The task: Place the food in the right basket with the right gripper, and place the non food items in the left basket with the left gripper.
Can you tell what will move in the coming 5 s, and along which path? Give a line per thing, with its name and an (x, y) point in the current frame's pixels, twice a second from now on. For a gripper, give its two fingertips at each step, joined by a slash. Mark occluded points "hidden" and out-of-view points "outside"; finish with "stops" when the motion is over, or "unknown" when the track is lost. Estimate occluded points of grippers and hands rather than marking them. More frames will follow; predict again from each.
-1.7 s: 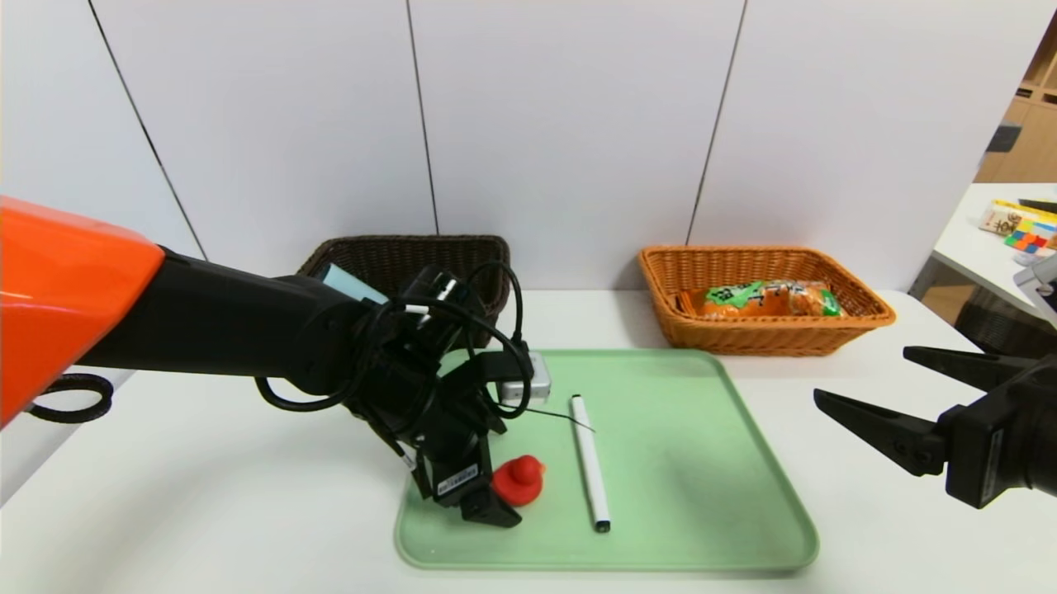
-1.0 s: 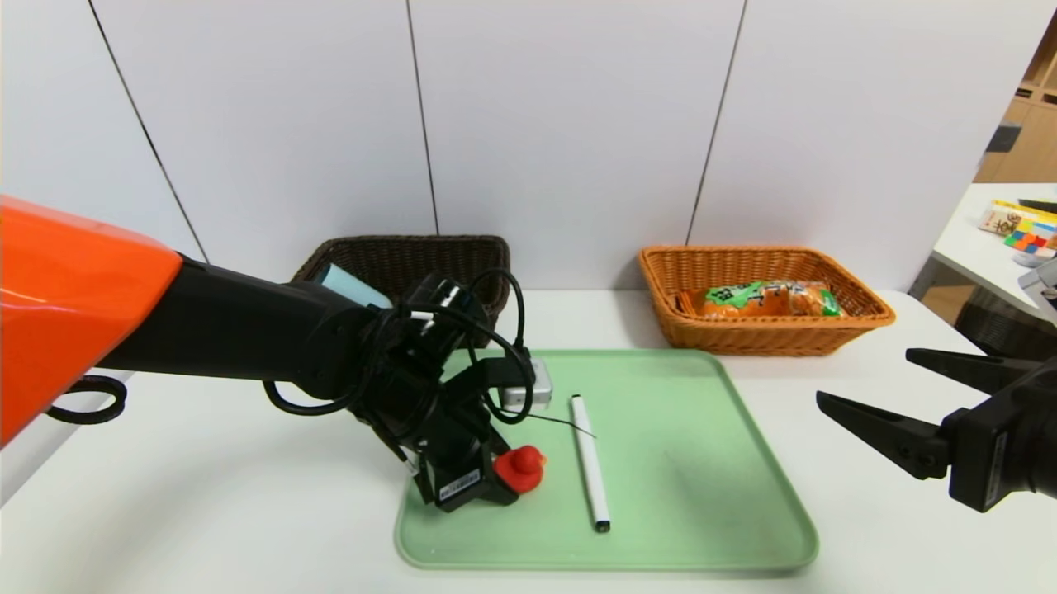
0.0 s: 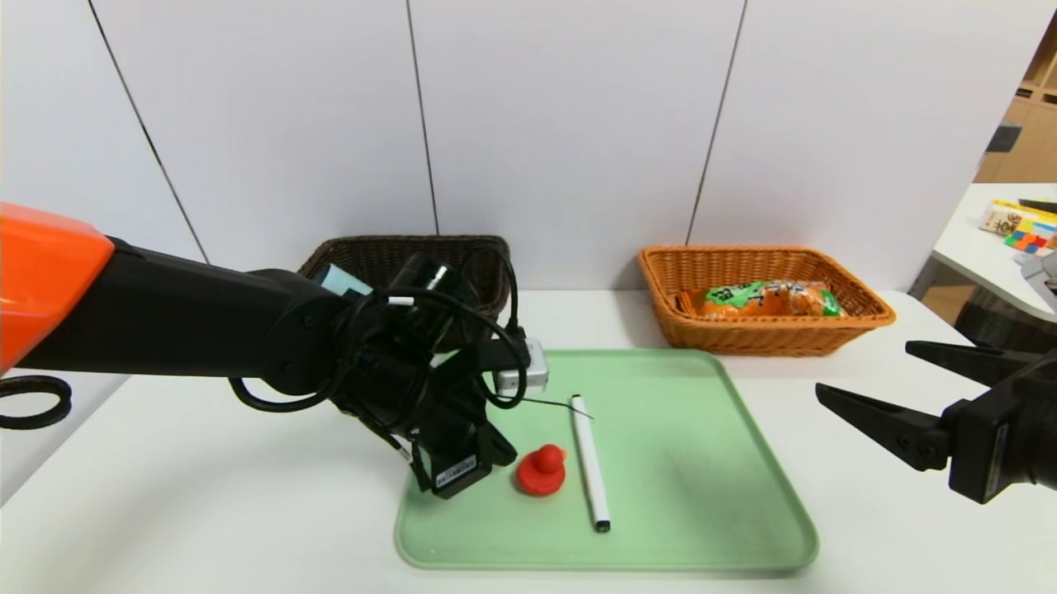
red rubber duck: (542, 472) (542, 472) (542, 472) (542, 472) (542, 472) (542, 472) (542, 472) (542, 472) (541, 464) (539, 457) (537, 433)
robot's left gripper: (511, 458)/(512, 459) (505, 421)/(516, 471) (513, 423)/(529, 506) (529, 427)/(549, 518) (531, 427)/(554, 512) (529, 429)/(552, 512) (528, 424)/(552, 504) (528, 427)/(552, 505) (531, 439)/(547, 490) (534, 449)/(543, 480) (533, 428)/(543, 460)

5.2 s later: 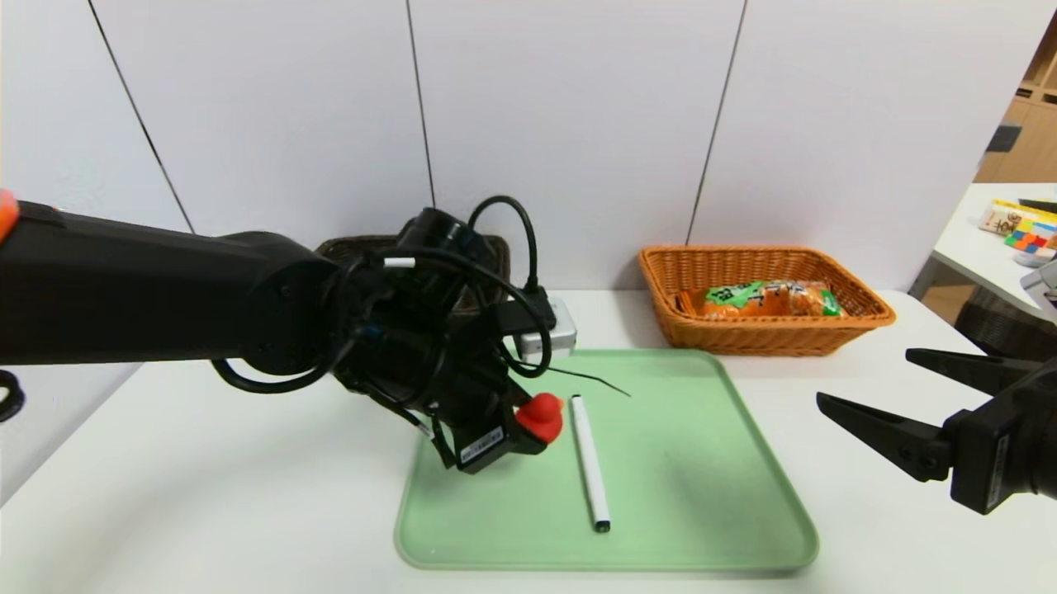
red rubber duck: (537, 419) (504, 332) (456, 238) (449, 238) (442, 239) (441, 255) (443, 274) hidden hidden hidden hidden
robot's left gripper: (533, 412)/(543, 444) (498, 325)/(511, 356) (450, 238)/(465, 264) (429, 213)/(444, 234) (428, 225)/(439, 247) (437, 255)/(445, 275) (434, 277)/(441, 296) (427, 286)/(434, 305) (423, 267)/(437, 307) (417, 231)/(438, 283) (433, 199)/(458, 262)
robot's right gripper: (825, 404)/(908, 360) (823, 409)/(905, 362) (821, 411)/(903, 363) (824, 415)/(905, 366) (830, 426)/(911, 377) (830, 428)/(911, 378) (829, 439)/(909, 388) (826, 441)/(906, 390) (822, 445)/(901, 392) (823, 455)/(901, 398) (830, 455)/(908, 398)

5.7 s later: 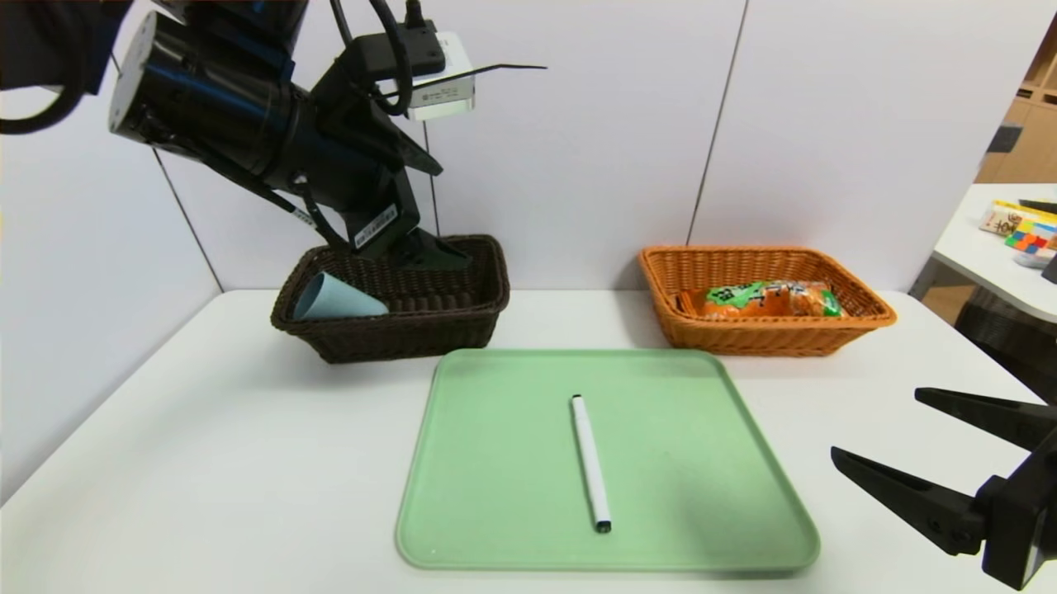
robot's left gripper: (439, 174)/(470, 257) (495, 219)/(561, 319) (548, 278)/(680, 354) (558, 351)/(688, 394) (548, 402)/(665, 432) (542, 437)/(650, 461) (551, 447)/(653, 472) (546, 436)/(639, 456) (536, 433)/(621, 448) (530, 430)/(614, 442) (536, 438)/(621, 445)
robot's right gripper: (840, 457)/(918, 399) (848, 454)/(928, 397) (850, 453)/(930, 395) (859, 457)/(939, 398) (872, 463)/(952, 403) (875, 463)/(956, 403) (882, 473)/(963, 412) (892, 481)/(972, 417) stops

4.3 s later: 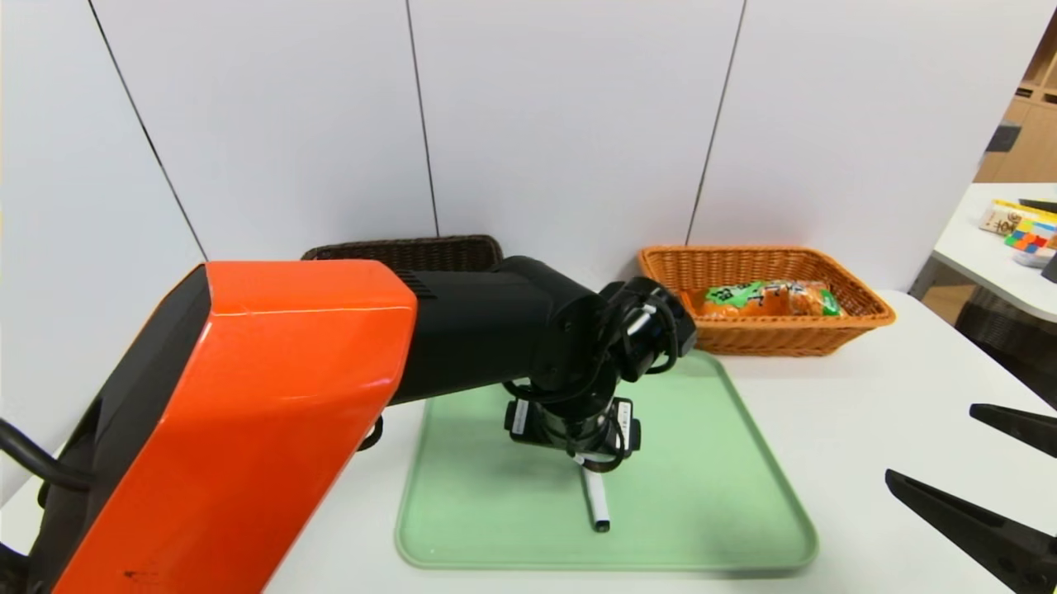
white marker pen: (590, 462) (590, 462) (590, 462) (589, 462) (587, 462) (596, 457) (592, 413) (556, 314) (520, 216) (481, 185) (441, 180)
robot's left gripper: (532, 429)/(616, 442) (534, 437)/(618, 444) (536, 439)/(621, 445) (534, 442)/(619, 448) (554, 448)/(601, 451) (599, 452)/(607, 453) (610, 421)/(618, 423) (607, 339)/(616, 344) (534, 220)/(539, 228) (442, 162)/(444, 170) (414, 150)/(415, 157)

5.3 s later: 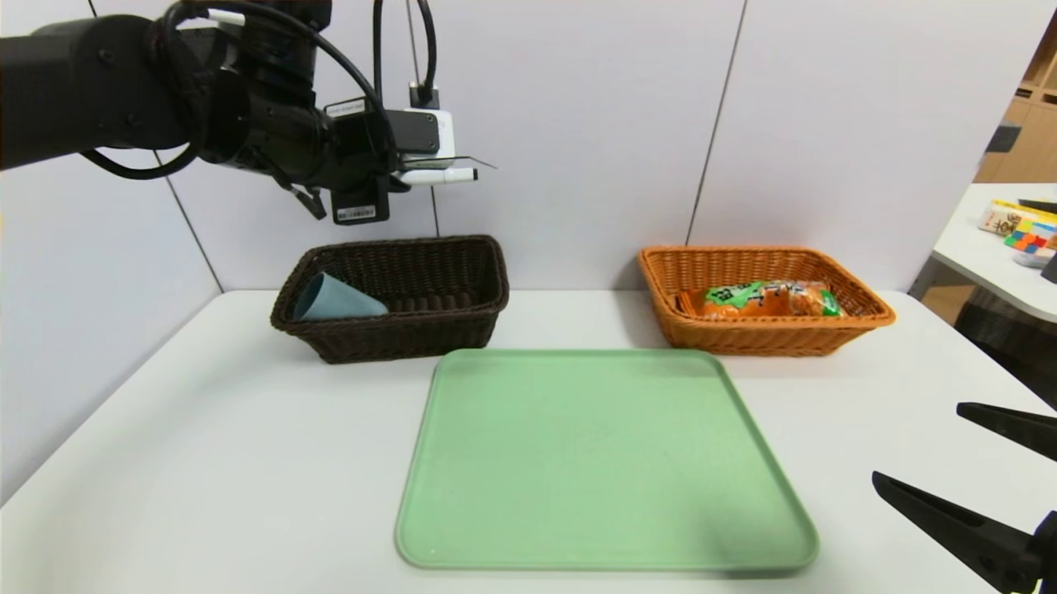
white marker pen: (420, 177) (415, 223) (419, 243) (419, 255) (418, 281) (418, 305) stops
robot's left gripper: (407, 176)/(408, 183) (404, 221)/(405, 227) (412, 244)/(412, 250) (414, 255)/(414, 260) (410, 260)/(410, 267) (411, 243)/(410, 285) (406, 202)/(414, 264) (421, 178)/(470, 238) (362, 181)/(445, 217) (211, 236)/(309, 284) outside/(116, 369)
robot's right gripper: (879, 483)/(959, 415) (877, 489)/(956, 421) (873, 491)/(952, 424) (871, 493)/(950, 425) (871, 494)/(949, 426) (871, 493)/(950, 426) (871, 488)/(950, 422) (872, 477)/(953, 412) (880, 465)/(966, 404) (899, 452)/(994, 400) (948, 432)/outside

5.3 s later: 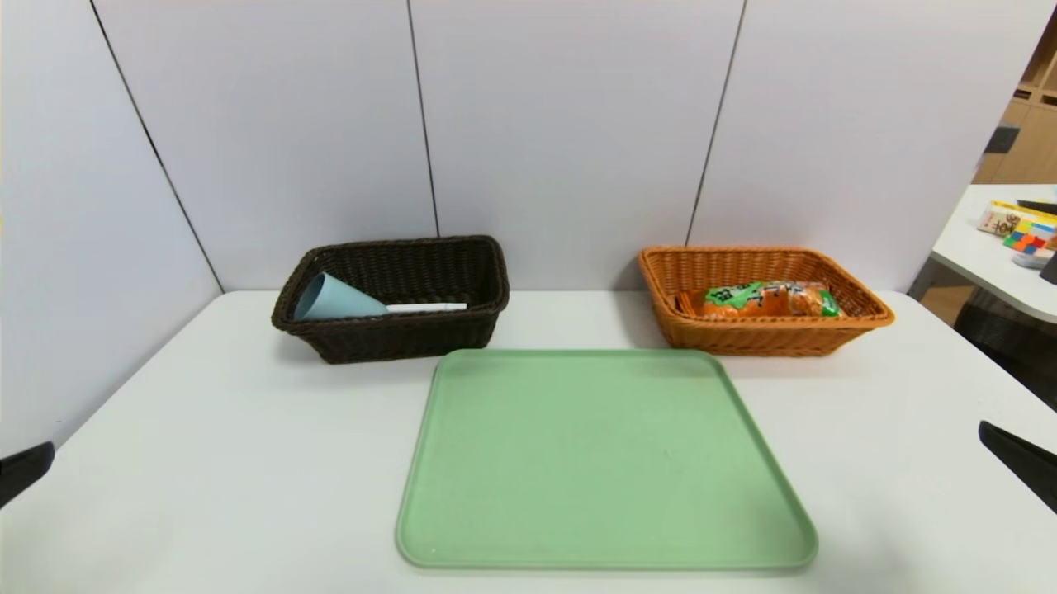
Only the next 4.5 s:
robot's left gripper: outside/(52, 438) outside outside outside outside outside outside outside outside outside
robot's right gripper: (980, 433)/outside (1028, 465)/outside (1035, 520)/outside (1041, 548)/outside (1048, 562)/outside (1055, 583)/outside outside outside outside outside

